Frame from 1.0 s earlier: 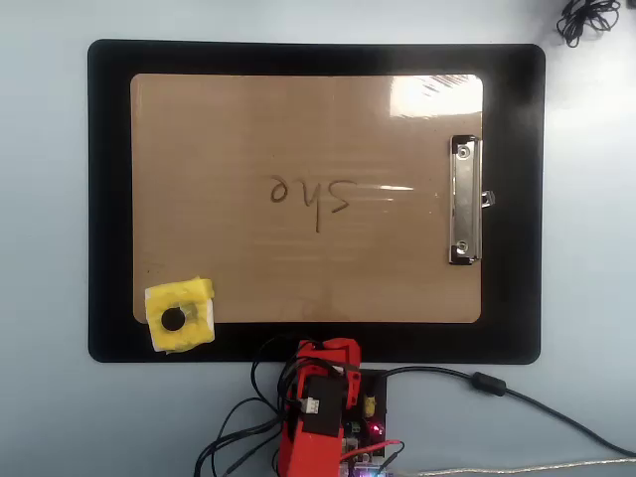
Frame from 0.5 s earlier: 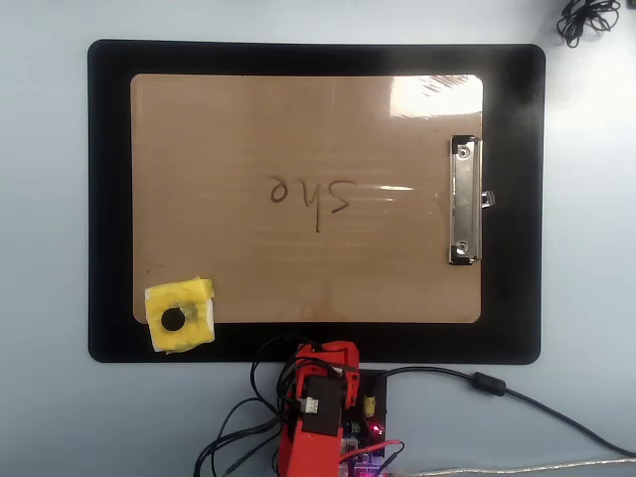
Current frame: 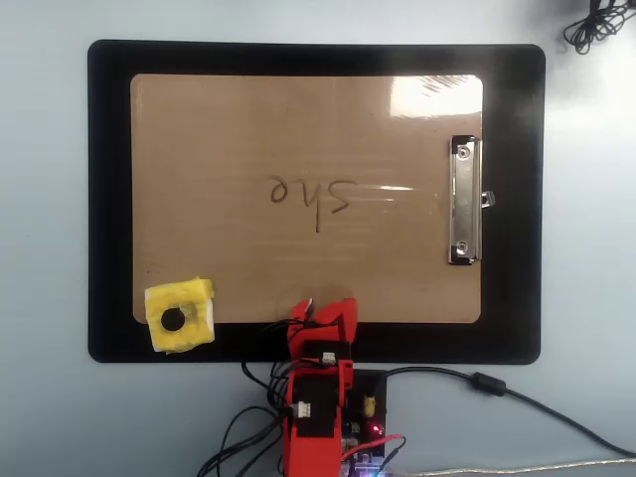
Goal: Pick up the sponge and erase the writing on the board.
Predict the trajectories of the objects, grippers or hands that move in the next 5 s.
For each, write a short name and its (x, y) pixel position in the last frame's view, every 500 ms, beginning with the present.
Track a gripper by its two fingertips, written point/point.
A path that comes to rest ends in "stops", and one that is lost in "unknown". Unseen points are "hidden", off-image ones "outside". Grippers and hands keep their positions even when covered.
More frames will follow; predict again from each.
yellow sponge with black knob: (180, 315) (180, 315) (180, 315) (180, 315) (180, 315) (192, 303) (255, 238) (307, 189) (339, 170) (337, 187) (320, 221)
red robot gripper: (309, 300)/(316, 314) (150, 236)/(193, 216) (146, 295)/(183, 266) (141, 318)/(172, 284) (153, 323)/(176, 291) (172, 303)/(183, 283) (244, 224)/(258, 216) (303, 166)/(319, 167) (338, 150)/(353, 152) (334, 166)/(350, 169) (314, 200)/(331, 201)

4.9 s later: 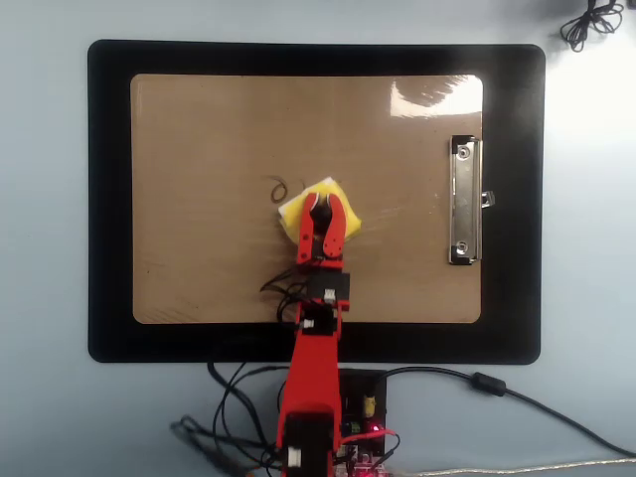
yellow sponge with black knob: (320, 215) (319, 247) (320, 231) (314, 184) (302, 200) (273, 173) (260, 145) (173, 304) (163, 301) stops
red robot gripper: (314, 194)/(331, 195) (314, 226)/(331, 227) (314, 207)/(331, 208) (308, 161)/(325, 162) (294, 178)/(311, 178) (262, 150)/(279, 148) (247, 123)/(264, 120) (148, 290)/(162, 277) (131, 285)/(151, 269) (149, 288)/(186, 269) (279, 337)/(294, 344)

